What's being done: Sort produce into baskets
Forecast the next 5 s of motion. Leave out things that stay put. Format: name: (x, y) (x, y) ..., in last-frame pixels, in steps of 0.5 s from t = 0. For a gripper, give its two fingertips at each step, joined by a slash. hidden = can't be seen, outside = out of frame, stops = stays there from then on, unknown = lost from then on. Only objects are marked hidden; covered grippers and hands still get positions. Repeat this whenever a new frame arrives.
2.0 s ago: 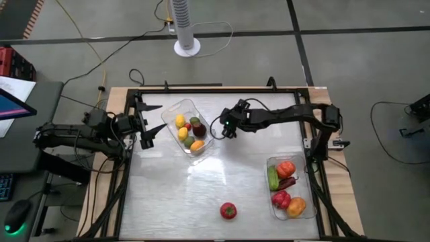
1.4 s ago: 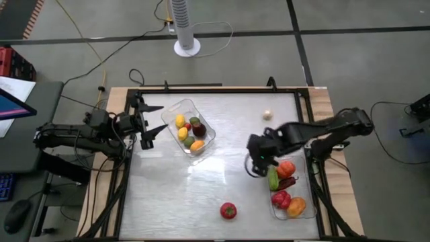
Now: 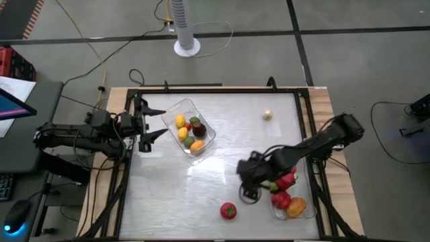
large red strawberry: (228, 210) hidden hidden hidden hidden hidden (190, 134) (188, 133) stops
robot's right gripper: (243, 186)/(246, 171) (221, 207)/(221, 189) (219, 222)/(218, 202) (220, 220)/(221, 201) (226, 218)/(227, 201) (217, 198)/(218, 182) (184, 145)/(189, 130) (194, 133)/(200, 118) (227, 111)/(237, 101) (252, 111)/(262, 104) (258, 113)/(268, 105)

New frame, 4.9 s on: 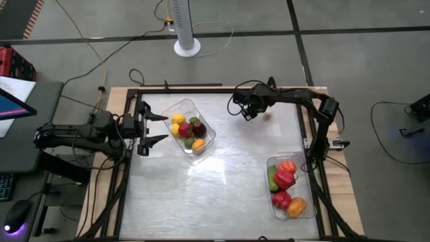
white garlic bulb: (267, 115) (267, 115) hidden hidden hidden (273, 164) stops
robot's left gripper: (168, 118)/(168, 134) (168, 119)/(168, 134) (168, 118)/(168, 134) (168, 118)/(169, 134) (167, 117)/(168, 133) (167, 117)/(168, 133) (167, 118)/(167, 133) (167, 122)/(166, 138) (148, 111)/(151, 125) (152, 118)/(153, 130) (161, 126)/(161, 136)
robot's right gripper: (257, 112)/(268, 105) (263, 119)/(274, 113) (263, 116)/(272, 112) (264, 122)/(270, 118) (265, 147)/(271, 141) (273, 171)/(278, 164) (272, 172)/(280, 162) (272, 157)/(281, 147) (270, 152)/(275, 142) (278, 140)/(281, 129) (273, 149)/(275, 138)

